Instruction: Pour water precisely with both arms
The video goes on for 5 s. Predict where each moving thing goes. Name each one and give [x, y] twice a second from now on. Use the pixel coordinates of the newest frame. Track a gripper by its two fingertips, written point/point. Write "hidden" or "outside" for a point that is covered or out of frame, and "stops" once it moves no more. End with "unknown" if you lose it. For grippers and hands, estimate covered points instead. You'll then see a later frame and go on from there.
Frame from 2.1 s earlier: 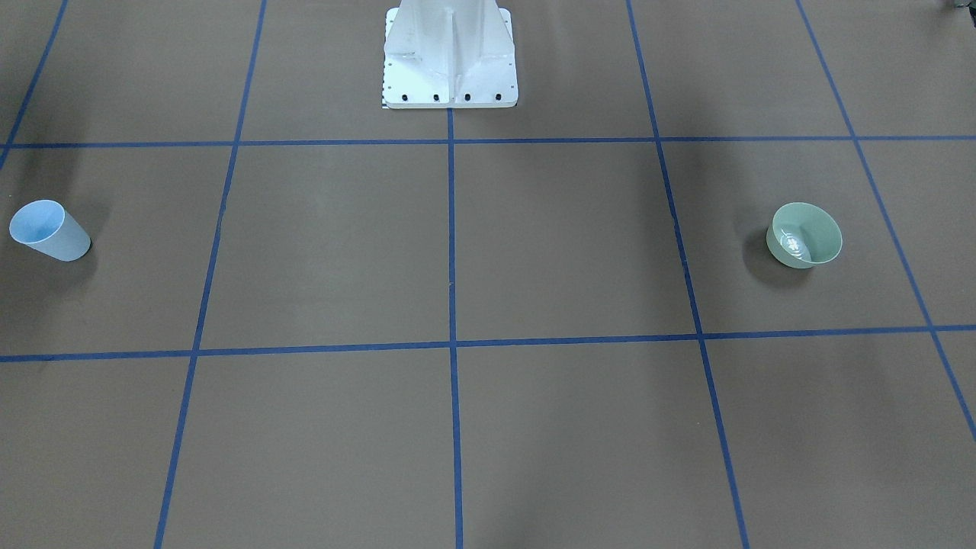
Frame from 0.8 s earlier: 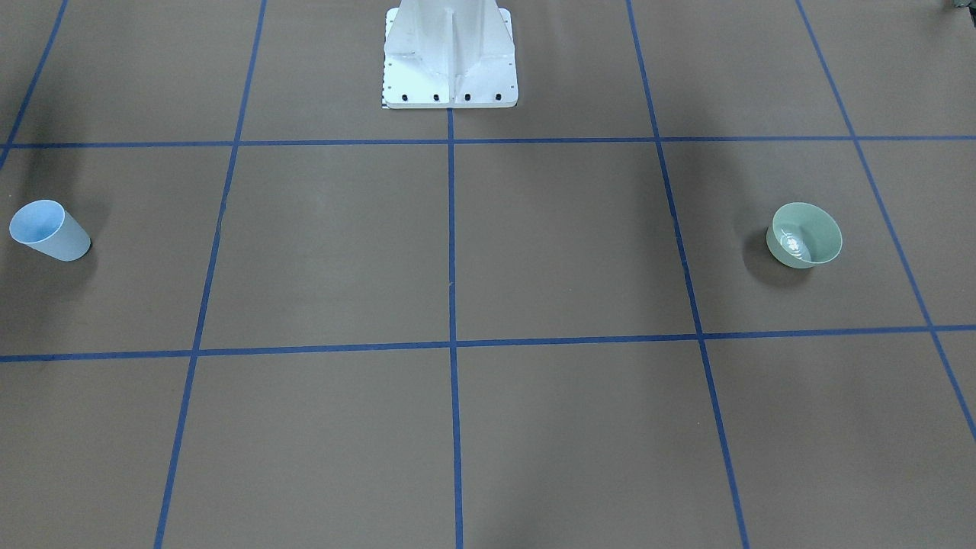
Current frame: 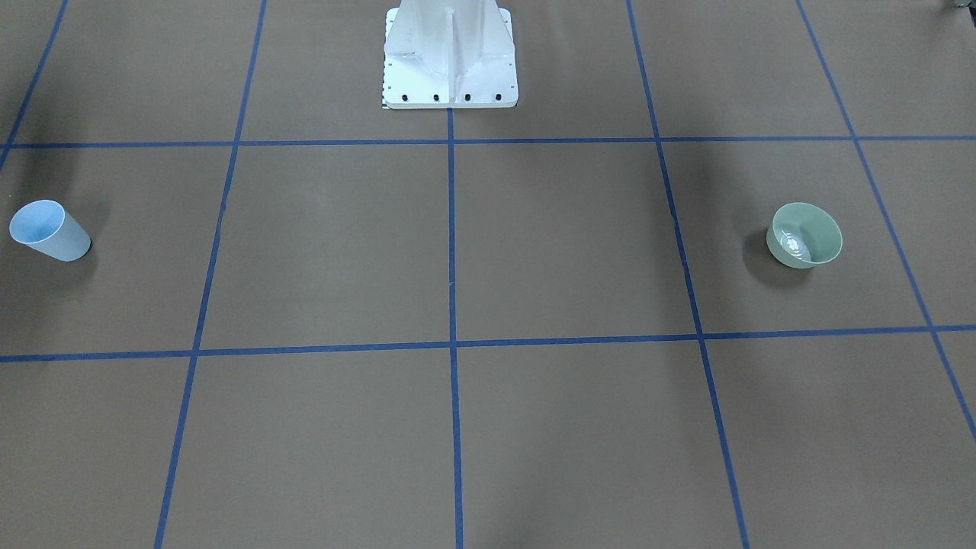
pale green bowl: [804, 235] [804, 235] [804, 235] [804, 235] [804, 235] [794, 229] [749, 236] [643, 255] [511, 255] [453, 252] [439, 254]
robot's left gripper: outside outside/[928, 249] [903, 271]/[853, 261] [880, 249]/[833, 236] [856, 244]/[824, 234] [822, 238]/[821, 237] [782, 249]/[781, 249] [675, 271]/[674, 271] [532, 260]/[531, 259] [474, 256]/[473, 256] [482, 263]/[462, 259]

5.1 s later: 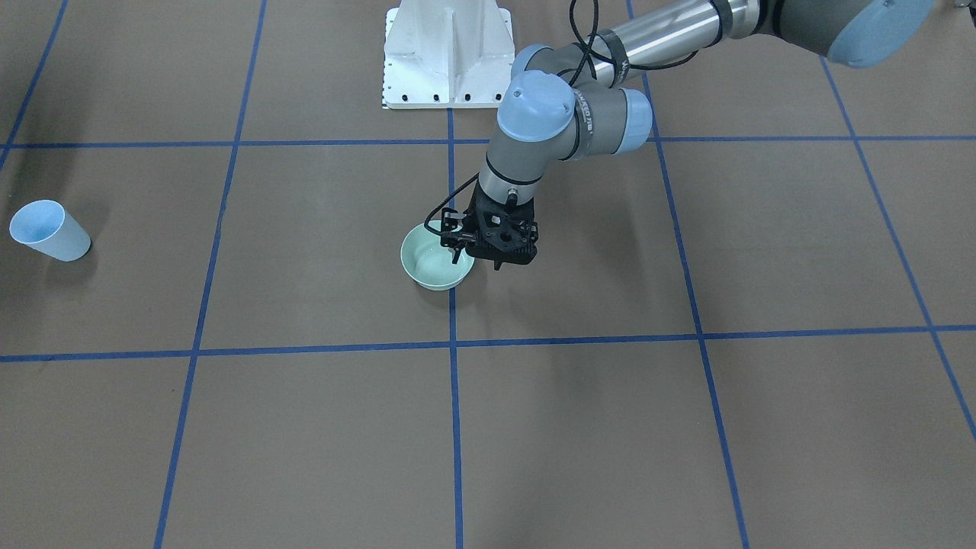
robot's left gripper: [495, 267]/[458, 261] [587, 249]/[528, 236] [763, 233]/[700, 213] [968, 236]/[892, 214] outside/[961, 204] outside outside stops
robot's right gripper: outside outside outside [2, 153]/outside [32, 154]/outside [63, 176]/[12, 152] [68, 191]/[23, 162] [94, 207]/[53, 175] [85, 224]/[46, 191] [83, 233]/[47, 200] [60, 243]/[26, 207]

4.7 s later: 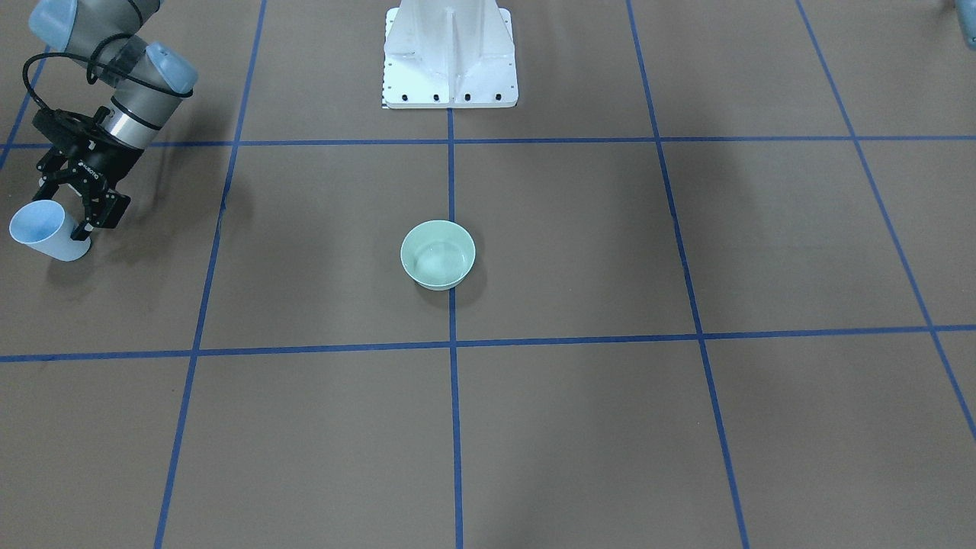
light blue cup: [50, 230] [43, 229] [35, 228] [26, 229] [17, 238] [60, 264] [101, 269] [181, 256] [285, 237] [325, 229] [363, 222]
robot's right gripper: [74, 238]/[39, 204] [50, 245]/[16, 209] [33, 250]/[1, 213] [23, 250]/outside [9, 262]/outside [60, 295]/[28, 266] [151, 294]/[103, 275] [264, 277]/[212, 281] [335, 234]/[294, 254] [370, 216]/[339, 242] [391, 215]/[365, 242]

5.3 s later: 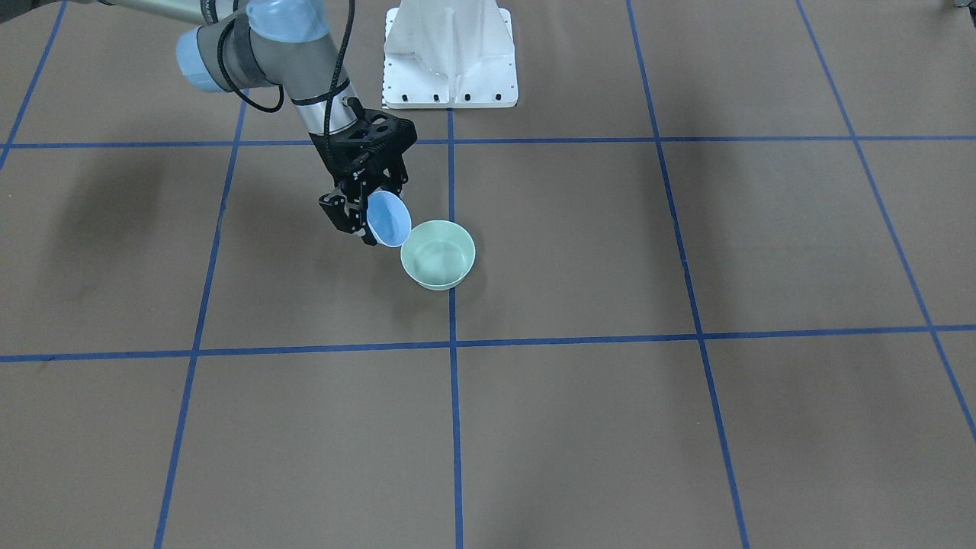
light blue cup: [383, 218] [388, 217] [393, 216] [397, 217] [401, 220] [406, 223] [404, 222] [403, 221] [401, 220] [409, 235] [417, 252]
robot's right gripper: [398, 216]/[372, 242] [402, 215]/[376, 240] [407, 212]/[380, 236] [416, 218]/[390, 242] [419, 225]/[394, 249] [417, 222]/[392, 245] [413, 219]/[389, 243] [412, 216]/[390, 240] [420, 217]/[398, 242] [438, 232]/[407, 255] [433, 260]/[390, 281]

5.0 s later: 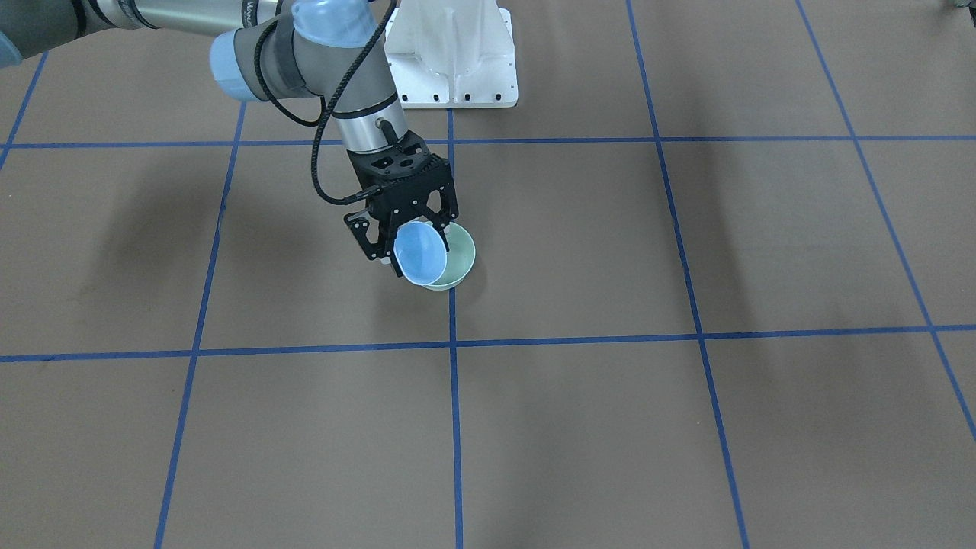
light blue cup: [418, 252] [335, 286] [253, 320] [165, 344] [70, 332] [81, 319] [87, 311] stops
robot's right gripper: [433, 259]/[391, 280] [360, 311]/[306, 330] [256, 350]/[197, 363] [132, 353]/[76, 360] [95, 341]/[44, 345] [107, 327]/[58, 331] [117, 318]/[52, 324] [121, 307]/[53, 315] [102, 301]/[31, 308] [71, 320]/outside [7, 335]/outside

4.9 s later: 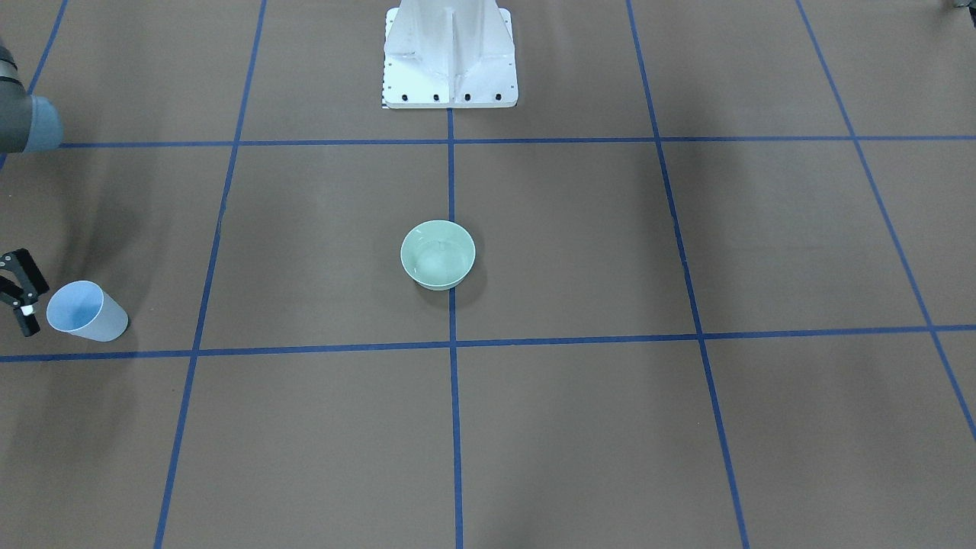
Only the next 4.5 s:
robot's left gripper: outside outside [972, 215]/[906, 205] [825, 238]/[761, 228] [659, 239]/[600, 230] [557, 244]/[501, 242] [526, 239]/[473, 239] [508, 250]/[458, 252] [495, 254]/[458, 256] [470, 254]/[469, 254]
robot's right gripper: [30, 334]/outside outside outside outside outside outside stops

